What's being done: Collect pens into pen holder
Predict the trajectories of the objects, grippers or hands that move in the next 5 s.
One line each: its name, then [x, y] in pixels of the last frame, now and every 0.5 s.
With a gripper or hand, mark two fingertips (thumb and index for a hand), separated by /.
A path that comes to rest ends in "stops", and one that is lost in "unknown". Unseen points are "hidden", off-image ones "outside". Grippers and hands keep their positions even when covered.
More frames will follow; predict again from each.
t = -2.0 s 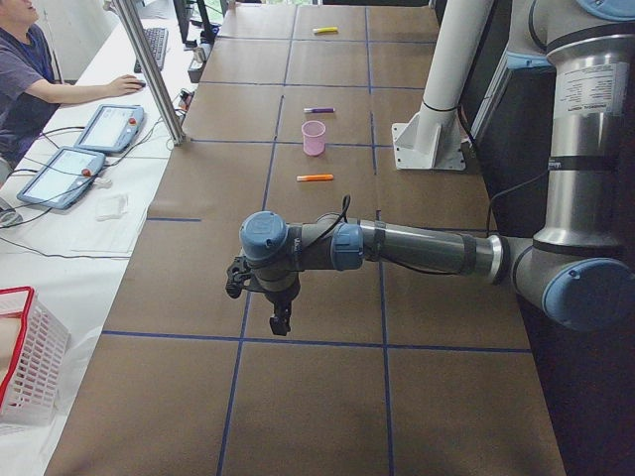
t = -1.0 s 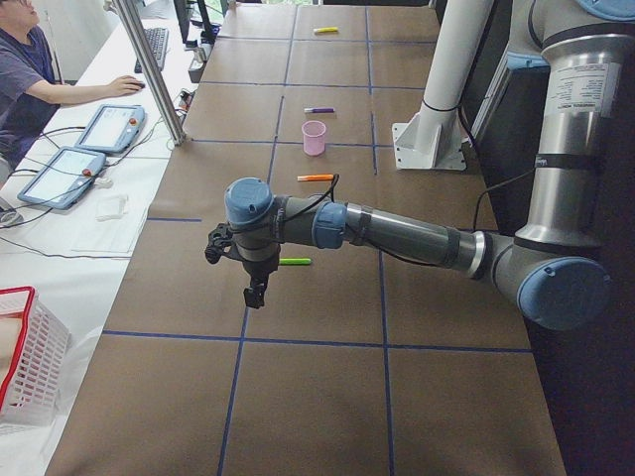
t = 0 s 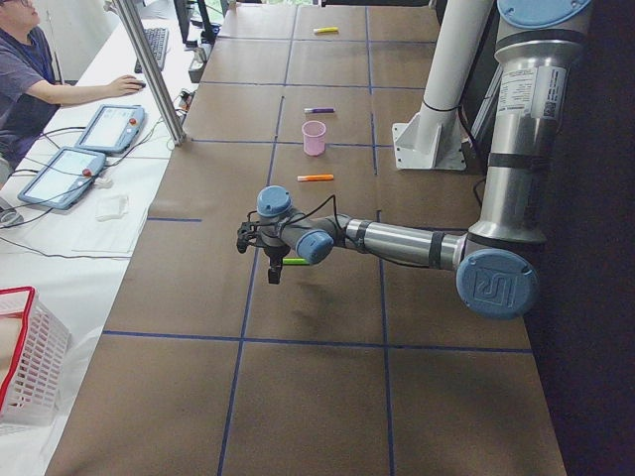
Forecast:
green highlighter pen: [290, 262] [290, 262] [290, 262] [287, 259] [279, 249] [273, 193] [267, 135] [279, 126] [291, 122] [302, 120] [306, 126]
human hand on the left: [133, 79]/[145, 82] [133, 79]/[145, 82] [133, 79]/[145, 82] [133, 79]/[145, 82] [133, 79]/[145, 82] [125, 81]/[137, 84] [117, 82]/[129, 86] [81, 69]/[92, 72] [43, 54]/[51, 56] [12, 42]/[19, 44] outside
robot's left gripper: [276, 282]/[281, 257] [285, 275]/[288, 253] [285, 271]/[287, 257] [284, 267]/[285, 260] [276, 254]/[277, 250] [246, 193]/[248, 189] [259, 134]/[261, 132] [285, 104]/[287, 102] [295, 113]/[297, 110] [298, 118]/[301, 116] [299, 122]/[309, 112]

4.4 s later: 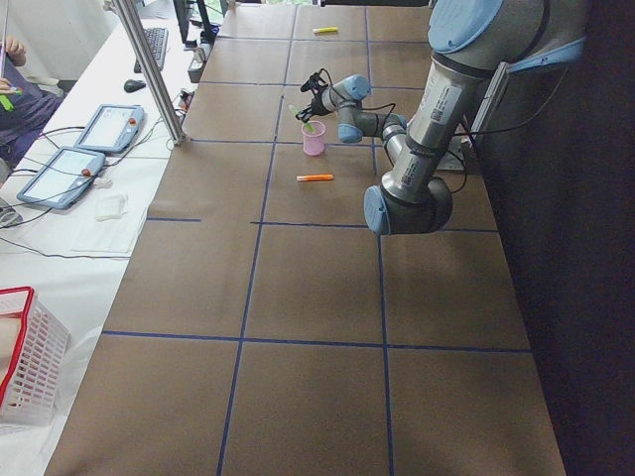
green highlighter pen: [302, 119] [306, 125] [310, 131] [313, 136] hidden hidden hidden hidden hidden hidden hidden
robot's left gripper: [297, 118]/[300, 116] [299, 122]/[307, 113] [296, 126]/[309, 113] [290, 144]/[300, 129] [282, 165]/[292, 149] [276, 179]/[287, 161] stops
robot's right gripper: [322, 6]/outside [322, 6]/outside [322, 6]/outside [323, 7]/outside [324, 13]/[321, 5] [322, 20]/[319, 12] [317, 24]/[315, 17] [318, 28]/[316, 22] [320, 30]/[318, 24] stops

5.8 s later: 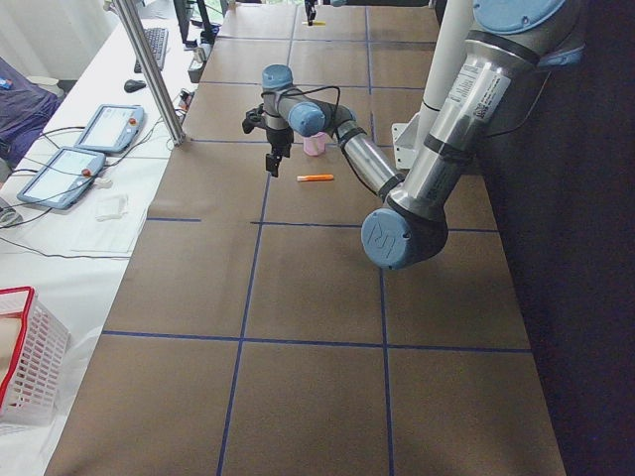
yellow highlighter pen: [314, 23] [298, 29] [283, 35] [272, 39] hidden hidden hidden [315, 127] hidden hidden hidden
robot's right gripper: [310, 25]/[309, 23] [287, 13]/[286, 11] [267, 23]/[267, 21] [269, 51]/[269, 49] [285, 79]/[285, 77] [299, 103]/[298, 101] [307, 116]/[307, 113] [309, 119]/[308, 117] [308, 120]/[307, 112] [300, 115]/[300, 102] [283, 91]/[283, 79]

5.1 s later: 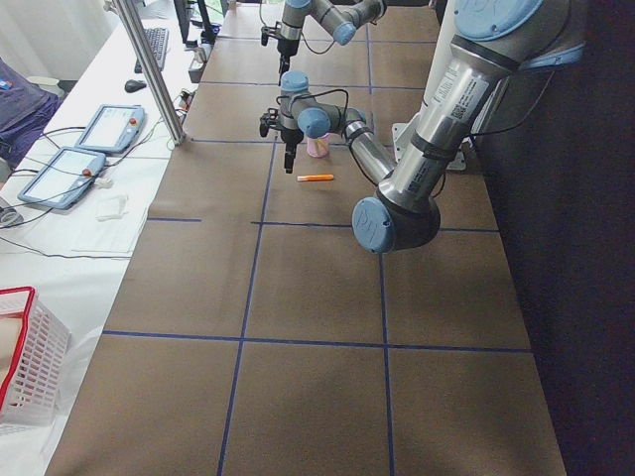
orange highlighter pen: [315, 178] [315, 178] [315, 178] [315, 178] [313, 174] [306, 160] [295, 133] [293, 120] [299, 119] [305, 120] [310, 129]
robot's left gripper: [289, 173]/[293, 156] [302, 183]/[303, 168] [310, 183]/[310, 173] [311, 185]/[311, 177] [310, 181]/[310, 178] [303, 165]/[303, 162] [285, 125]/[287, 122] [291, 111]/[293, 107] [299, 114]/[300, 111] [301, 121]/[302, 118] [302, 124]/[305, 118]
robot's right gripper: [281, 87]/[281, 75] [276, 67]/[275, 55] stops

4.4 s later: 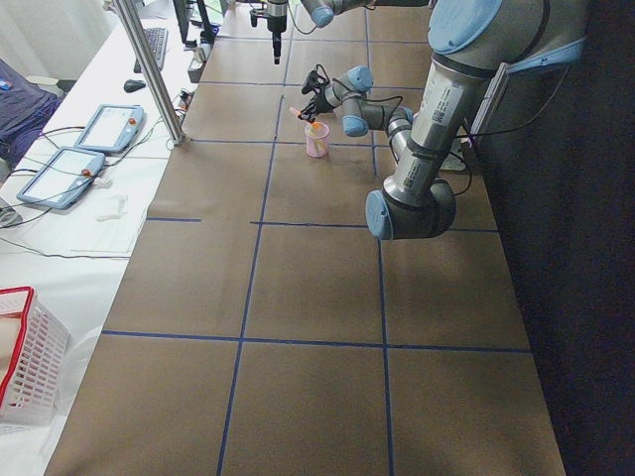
orange highlighter pen: [304, 118] [309, 127] [314, 136] stops
human hand on the left: outside outside outside outside [9, 87]/[16, 91] outside outside outside outside [20, 140]/[29, 146] [20, 140]/[29, 146]
human hand on the right: outside outside outside outside outside outside [3, 36]/[1, 29] [3, 32]/[1, 25] [4, 24]/[2, 17] [4, 17]/[3, 10] [4, 16]/[3, 8]
robot's left gripper: [301, 120]/[302, 117] [302, 123]/[304, 119] [302, 126]/[310, 109] [292, 128]/[301, 111] [287, 145]/[294, 127] [283, 161]/[291, 144] stops
robot's right gripper: [277, 64]/[276, 53] [277, 64]/[276, 53] [277, 64]/[276, 53] [279, 67]/[278, 56] [290, 84]/[290, 72] [304, 103]/[305, 90] [313, 108]/[313, 100] [317, 111]/[318, 104] [318, 114]/[318, 108] [317, 113]/[317, 110] [299, 98]/[300, 96]

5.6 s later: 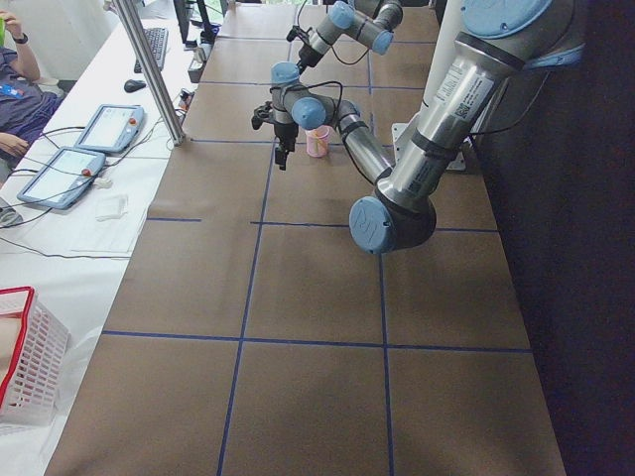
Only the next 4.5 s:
human hand on the left: [20, 140]/[29, 146] [23, 133]/[31, 138] [26, 126]/[33, 130] [29, 120]/[36, 124] [34, 115]/[41, 120] [38, 109]/[45, 115] [47, 87]/[57, 94] [52, 74]/[65, 82] [57, 79]/[70, 87] [62, 83]/[73, 91]
human hand on the right: [4, 22]/[2, 14] [18, 51]/[18, 49] [31, 80]/[34, 84] [42, 98]/[46, 106] [48, 89]/[47, 93] [54, 81]/[48, 81] [65, 78]/[60, 82] [70, 76]/[68, 82] stops
robot's left gripper: [284, 170]/[292, 153] [284, 170]/[292, 154] [284, 171]/[292, 154] [284, 169]/[292, 153] [284, 169]/[292, 152] [282, 169]/[290, 152] [261, 178]/[272, 161] [232, 224]/[249, 203] [230, 291]/[249, 262] [266, 338]/[279, 305]
robot's right gripper: [284, 87]/[286, 86] [297, 100]/[298, 98] [308, 114]/[309, 111] [311, 119]/[312, 114] [307, 121]/[311, 109] [289, 103]/[293, 92] [276, 66]/[276, 54] [283, 26]/[279, 17] outside outside

